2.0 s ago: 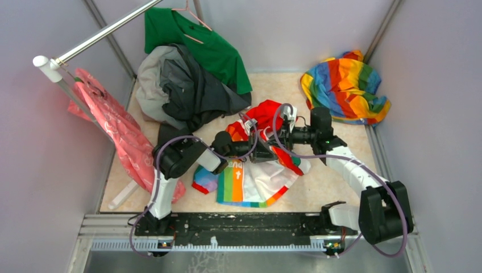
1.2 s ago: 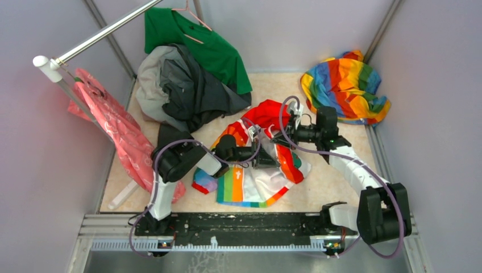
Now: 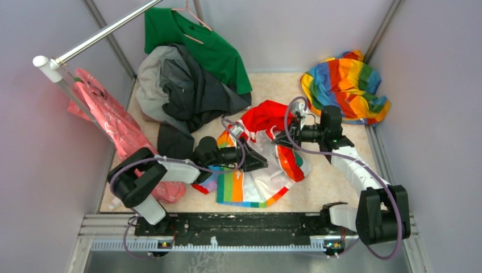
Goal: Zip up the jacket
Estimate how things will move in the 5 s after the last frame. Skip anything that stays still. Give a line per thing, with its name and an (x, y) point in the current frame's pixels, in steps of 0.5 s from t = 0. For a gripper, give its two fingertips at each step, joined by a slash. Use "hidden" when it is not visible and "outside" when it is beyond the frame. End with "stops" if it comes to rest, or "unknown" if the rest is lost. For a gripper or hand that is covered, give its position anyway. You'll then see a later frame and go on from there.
robot's left gripper: (267, 161)/(268, 165) (269, 153)/(271, 160) (275, 154)/(276, 158) (274, 155)/(275, 158) (280, 151)/(281, 155) (282, 149)/(283, 150) (285, 150)/(285, 150) (283, 122)/(283, 122) (285, 108)/(285, 108) stops
robot's right gripper: (272, 140)/(272, 140) (271, 143)/(271, 143) (271, 144)/(271, 143) (271, 144)/(271, 144) (271, 144)/(271, 144) (271, 143)/(271, 140) (277, 138)/(280, 126) (284, 147)/(284, 127) (276, 156)/(278, 142) (276, 141)/(281, 131) (277, 132)/(282, 128)

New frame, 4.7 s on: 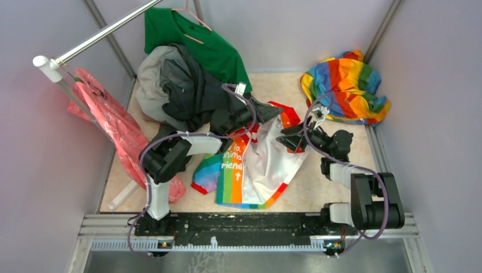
robot's left gripper: (283, 108)/(283, 108) (282, 107)/(282, 107) (287, 112)/(287, 112) (288, 112)/(288, 112) (285, 107)/(285, 107) (283, 109)/(283, 109) (285, 111)/(285, 111) (286, 117)/(286, 117) (284, 114)/(284, 114) (282, 113)/(282, 113) (283, 120)/(283, 120)

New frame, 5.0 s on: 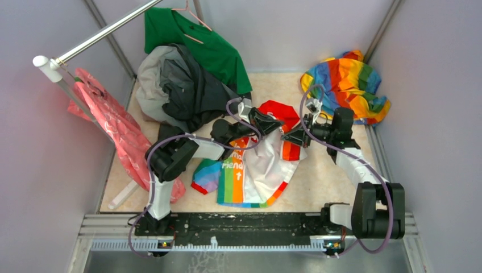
robot's left gripper: (284, 120)/(284, 120) (286, 123)/(286, 123) (286, 123)/(286, 123) (284, 121)/(284, 121) (284, 123)/(284, 123) (284, 125)/(284, 125) (281, 125)/(281, 125) (273, 126)/(273, 126) (274, 128)/(274, 128) (277, 125)/(277, 125) (274, 119)/(274, 119)
robot's right gripper: (281, 136)/(281, 136) (276, 140)/(276, 139) (279, 140)/(279, 140) (274, 138)/(274, 138) (278, 139)/(278, 139) (277, 138)/(277, 137) (278, 141)/(278, 141) (277, 140)/(277, 140) (268, 146)/(268, 146) (271, 144)/(271, 144) (277, 137)/(277, 137)

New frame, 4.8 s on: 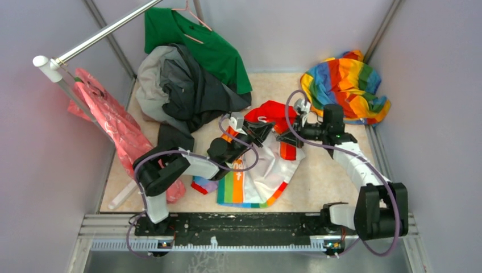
robot's left gripper: (274, 120)/(274, 120) (275, 120)/(275, 120) (281, 119)/(281, 119) (272, 110)/(272, 110) (280, 112)/(280, 112) (282, 113)/(282, 113) (271, 107)/(271, 107) (286, 118)/(286, 118) (281, 111)/(281, 111) (272, 112)/(272, 112) (259, 122)/(264, 127)

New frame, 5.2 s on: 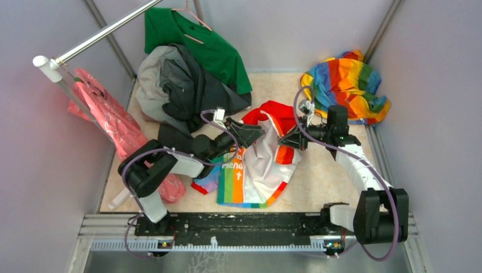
robot's left gripper: (261, 127)/(265, 131) (276, 131)/(278, 133) (283, 129)/(283, 129) (283, 127)/(283, 127) (274, 127)/(274, 127) (282, 129)/(282, 129) (275, 128)/(275, 128) (274, 125)/(274, 125) (280, 123)/(280, 123) (276, 117)/(276, 117) (275, 117)/(275, 117)
robot's right gripper: (278, 141)/(278, 141) (278, 143)/(278, 143) (278, 143)/(279, 143) (275, 146)/(275, 146) (278, 143)/(278, 143) (274, 147)/(274, 147) (275, 148)/(275, 148) (273, 147)/(273, 147) (276, 145)/(276, 145) (272, 149)/(272, 149) (275, 145)/(275, 145)

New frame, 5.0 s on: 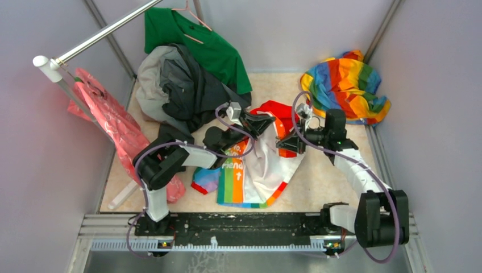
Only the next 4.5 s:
robot's left gripper: (275, 117)/(275, 117) (274, 114)/(274, 114) (278, 117)/(278, 117) (275, 113)/(275, 113) (276, 118)/(276, 118) (277, 126)/(277, 126) (278, 125)/(278, 125) (258, 140)/(260, 146) (272, 156)/(271, 159) (282, 153)/(281, 154)
robot's right gripper: (276, 145)/(276, 144) (271, 146)/(271, 146) (269, 148)/(269, 148) (275, 144)/(275, 144) (282, 156)/(283, 142) (280, 139)/(285, 124) (279, 134)/(279, 134) (284, 135)/(285, 135) stops

